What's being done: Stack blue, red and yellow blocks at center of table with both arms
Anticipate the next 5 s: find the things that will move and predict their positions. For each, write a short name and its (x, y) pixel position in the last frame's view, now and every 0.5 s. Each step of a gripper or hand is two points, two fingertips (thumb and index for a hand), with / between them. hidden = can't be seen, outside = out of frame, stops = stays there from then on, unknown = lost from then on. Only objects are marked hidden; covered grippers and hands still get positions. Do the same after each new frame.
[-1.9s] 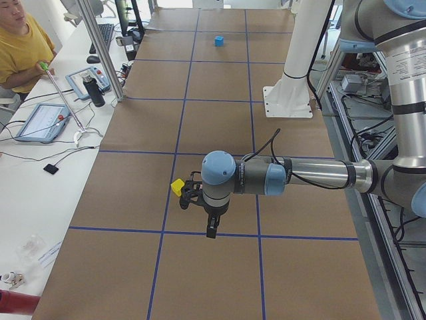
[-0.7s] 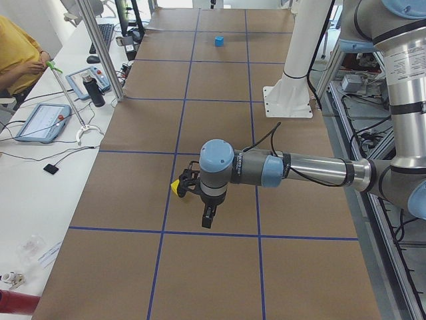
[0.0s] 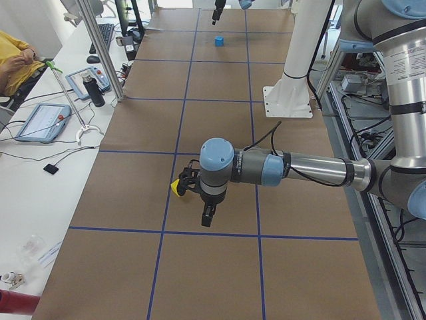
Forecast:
blue block: (219, 41) (219, 41) (219, 41) (217, 43) (214, 46) (207, 61) (202, 79) (206, 95) stops
hand on the left: (22, 57)/(27, 61) (21, 56)/(25, 59) (22, 57)/(27, 60) (22, 57)/(27, 60) (23, 57)/(27, 60) (30, 59)/(34, 63) (37, 61)/(41, 65) outside outside outside (49, 51)/(53, 56)
hand on the right: (25, 55)/(28, 62) (25, 56)/(28, 62) (25, 55)/(28, 61) (25, 55)/(28, 61) (25, 55)/(28, 61) (31, 56)/(34, 62) (38, 57)/(42, 63) (47, 57)/(51, 61) outside outside outside
robot's left gripper: (207, 223)/(214, 200) (207, 223)/(214, 200) (207, 223)/(214, 200) (208, 224)/(215, 201) (208, 224)/(216, 202) (208, 224)/(216, 202) (208, 224)/(215, 201) (208, 225)/(216, 202) (207, 223)/(214, 200) (176, 194)/(190, 176) (177, 157)/(190, 141)
robot's right gripper: (214, 26)/(218, 22) (216, 36)/(220, 31) (219, 42)/(222, 36) (220, 44)/(222, 40) (216, 47)/(217, 44) (205, 61)/(206, 58) (201, 83)/(202, 78) (207, 99)/(207, 93) (208, 101)/(210, 94) (190, 69)/(193, 62) (183, 34)/(183, 27)

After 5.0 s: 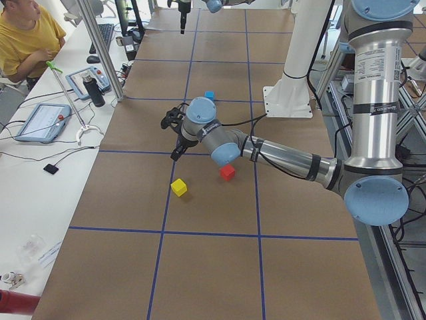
red block: (228, 172) (228, 172) (228, 172) (229, 171) (228, 161) (222, 135) (216, 109) (211, 92) stops
hand on the left: (49, 51)/(53, 56) (67, 52)/(72, 57) (85, 53)/(91, 58) (94, 53)/(100, 58) stops
hand on the right: outside outside (71, 33)/(69, 37) (72, 34)/(69, 38) (77, 34)/(75, 37) (86, 29)/(87, 31) (96, 24)/(99, 24) (102, 22)/(107, 21) (101, 24)/(106, 24) (101, 26)/(106, 26) (100, 26)/(104, 27)
robot's left gripper: (177, 157)/(190, 142) (201, 154)/(213, 140) (215, 170)/(227, 158) (222, 174)/(235, 163) (225, 170)/(233, 164) (219, 149)/(226, 142) (210, 110)/(215, 104) (210, 90)/(213, 84) (207, 88)/(209, 83) (207, 92)/(209, 87) (209, 93)/(211, 88)
robot's right gripper: (183, 34)/(183, 28) (193, 6)/(191, 0) outside outside outside outside stops

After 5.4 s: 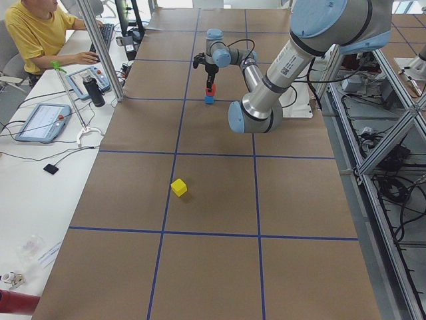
yellow block: (178, 187) (178, 187) (178, 187) (178, 187) (178, 187) (178, 187) (178, 187) (179, 188) (179, 183) (179, 173) (179, 164)
hand on the left: (93, 53)/(100, 57) (90, 50)/(95, 53) (85, 44)/(89, 48) (78, 38)/(82, 41) (80, 40)/(84, 44) (81, 41)/(85, 46) (81, 41)/(85, 46) (81, 42)/(86, 47) (81, 42)/(86, 46) (81, 41)/(85, 44) (80, 39)/(84, 42)
hand on the right: (99, 26)/(103, 27) (88, 28)/(92, 31) (80, 32)/(84, 36) (78, 38)/(83, 43) (79, 38)/(83, 43) (79, 39)/(84, 43) (79, 39)/(83, 43) (78, 39)/(82, 43) (78, 39)/(82, 43) stops
robot's left gripper: (209, 93)/(211, 88) (209, 92)/(211, 87) (208, 94)/(210, 89) (205, 95)/(208, 87) (196, 96)/(203, 87) (176, 123)/(189, 114) (162, 164)/(177, 154) (167, 189)/(181, 176) (170, 195)/(182, 181) (172, 193)/(185, 180) (174, 180)/(181, 173)

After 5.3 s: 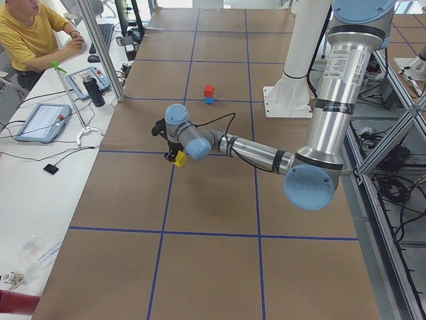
yellow block: (178, 159) (192, 124) (205, 90) (209, 81) (209, 81) (209, 83) (208, 84) hidden hidden (208, 84) (208, 84)
robot's left gripper: (174, 161)/(180, 154) (182, 114)/(186, 106) (204, 89)/(205, 83) (207, 83)/(208, 77) (207, 85)/(209, 79) (206, 86)/(208, 80) (206, 86)/(209, 76) (198, 88)/(203, 78) (180, 114)/(190, 103) (169, 166)/(184, 153) (186, 215)/(199, 196)

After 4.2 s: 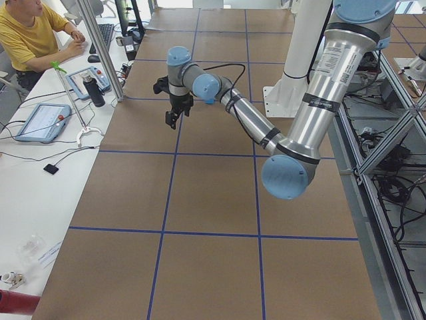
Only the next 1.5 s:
robot's left gripper: (174, 128)/(186, 117) (173, 185)/(188, 169) (189, 222)/(200, 202) (193, 227)/(198, 204)

